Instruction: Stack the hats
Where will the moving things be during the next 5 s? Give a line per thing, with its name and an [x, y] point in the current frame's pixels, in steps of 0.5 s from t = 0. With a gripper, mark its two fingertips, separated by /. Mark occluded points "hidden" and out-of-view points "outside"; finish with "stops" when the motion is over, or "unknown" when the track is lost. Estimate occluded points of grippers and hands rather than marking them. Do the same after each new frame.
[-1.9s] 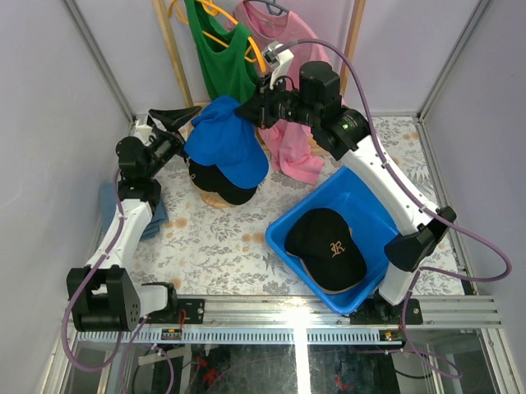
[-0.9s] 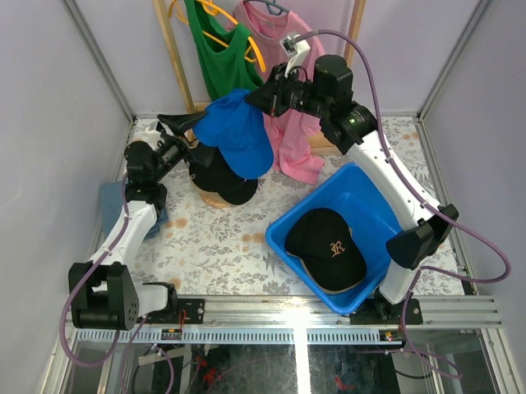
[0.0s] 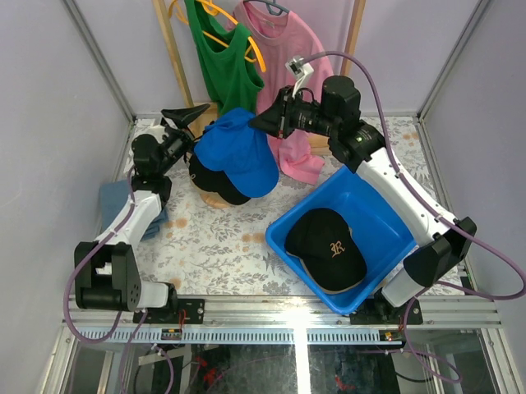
blue cap: [238, 152] [234, 152] [235, 153] [229, 155] [230, 156] stops
robot's left gripper: [223, 129]/[208, 104] [217, 116]/[208, 104] [212, 119]/[207, 112] [208, 123]/[204, 117] [209, 127]/[206, 121] [210, 135]/[208, 128] [206, 140]/[205, 130] [200, 143]/[200, 134] [194, 147]/[195, 138] [190, 150]/[191, 142] [189, 151]/[190, 144]
robot's right gripper: [249, 122]/[250, 122] [250, 127]/[250, 127] [252, 129]/[252, 129] [249, 136]/[249, 136] [250, 136]/[250, 136] [251, 137]/[251, 137] [250, 138]/[250, 138] [249, 139]/[249, 139] stops

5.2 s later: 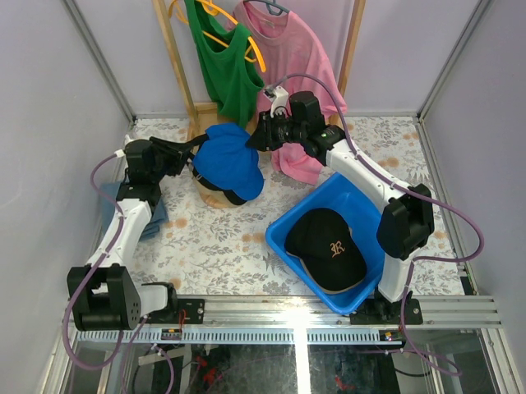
robot's left gripper: [189, 151]/[191, 144] [187, 151]/[189, 146] [185, 153]/[187, 148] [180, 150]/[183, 144] [172, 147]/[183, 132] [178, 133]/[195, 121] [189, 137]/[208, 130] [191, 138]/[208, 132] [193, 139]/[207, 136] [197, 139]/[203, 137] [200, 138]/[200, 138]

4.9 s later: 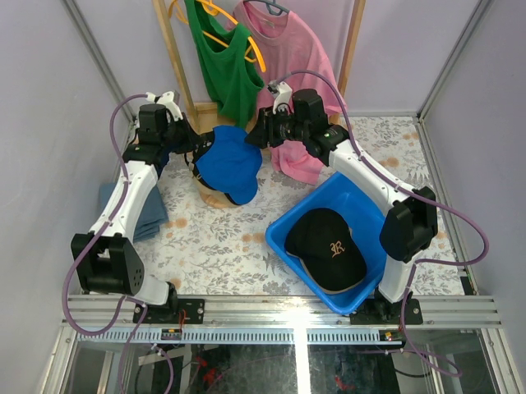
robot's left gripper: [201, 138]/[201, 138] [192, 141]/[192, 141] [184, 146]/[184, 146] [181, 151]/[181, 151] [181, 152]/[182, 152] [182, 153]/[182, 153] [181, 154]/[182, 154] [177, 155]/[178, 154] stops
robot's right gripper: [246, 140]/[253, 137] [246, 140]/[253, 137] [244, 141]/[252, 138] [241, 140]/[250, 136] [234, 133]/[244, 129] [228, 139]/[239, 135] [231, 144]/[234, 143] [231, 146]/[233, 145] [226, 153]/[231, 150] [227, 155]/[239, 150] [230, 147]/[244, 142]

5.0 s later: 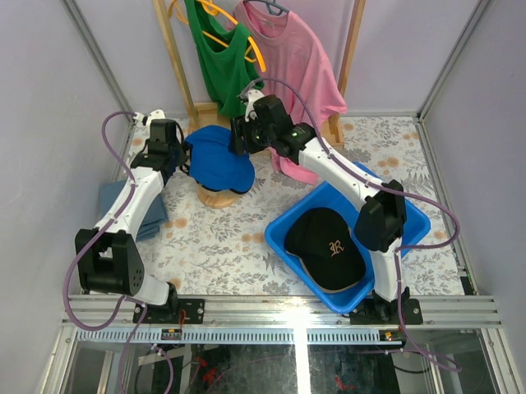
robot's left gripper: [176, 156]/[178, 155] [178, 152]/[182, 151] [179, 151]/[183, 149] [172, 154]/[180, 150] [169, 157]/[179, 152] [165, 157]/[180, 148] [165, 157]/[180, 149] [165, 158]/[180, 149] [164, 158]/[180, 150] stops
robot's right gripper: [230, 148]/[244, 144] [228, 124]/[243, 120] [222, 136]/[236, 134] [222, 137]/[236, 135] [225, 139]/[238, 137] [226, 139]/[240, 138] [230, 132]/[245, 130] [220, 126]/[234, 123] [208, 144]/[221, 139] [208, 142]/[222, 136] [209, 130]/[224, 124]

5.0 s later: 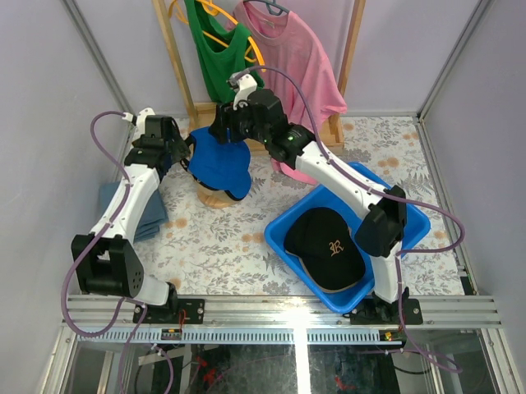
black cap with gold logo: [325, 247] [325, 247] [325, 247] [325, 247] [325, 247] [325, 247] [325, 247] [325, 247] [326, 244] [328, 237] [326, 221]
robot's left gripper: [161, 161]/[180, 150] [159, 158]/[179, 146] [156, 156]/[177, 142] [156, 153]/[176, 138] [159, 149]/[180, 135] [200, 140]/[224, 133] [222, 150]/[248, 148] [225, 152]/[250, 150] stops
robot's right gripper: [209, 130]/[224, 124] [213, 137]/[228, 131] [219, 145]/[233, 139] [228, 142]/[243, 137] [244, 144]/[258, 141] [290, 160]/[306, 156] [313, 206]/[330, 201] [310, 213]/[327, 208] [315, 213]/[320, 211] [319, 206]/[322, 205] [323, 190]/[326, 188]

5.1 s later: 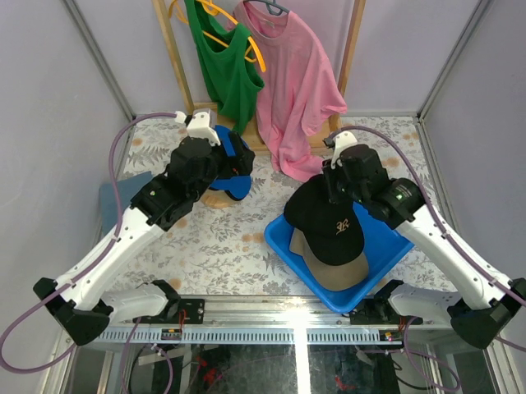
black cap with gold logo: [325, 218] [317, 200] [297, 187] [277, 176] [259, 162] [245, 151] [245, 146] [244, 142] [242, 140] [235, 141] [225, 149]
robot's left gripper: [227, 156]/[255, 153] [239, 155]/[262, 150] [251, 153]/[262, 142] [252, 149]/[252, 137] [228, 129]/[228, 127] [211, 125]/[211, 124] [208, 124]/[208, 123] [209, 123]/[209, 121] [209, 124]/[209, 123] [198, 133]/[198, 131] [193, 148]/[193, 146]
robot's right gripper: [324, 186]/[327, 185] [323, 167]/[326, 166] [309, 154]/[311, 152] [291, 144]/[293, 142] [274, 129]/[276, 128] [260, 123]/[263, 122] [258, 118]/[260, 117] [261, 105]/[263, 104] [256, 105]/[258, 103] [249, 109]/[251, 108] [240, 120]/[242, 119]

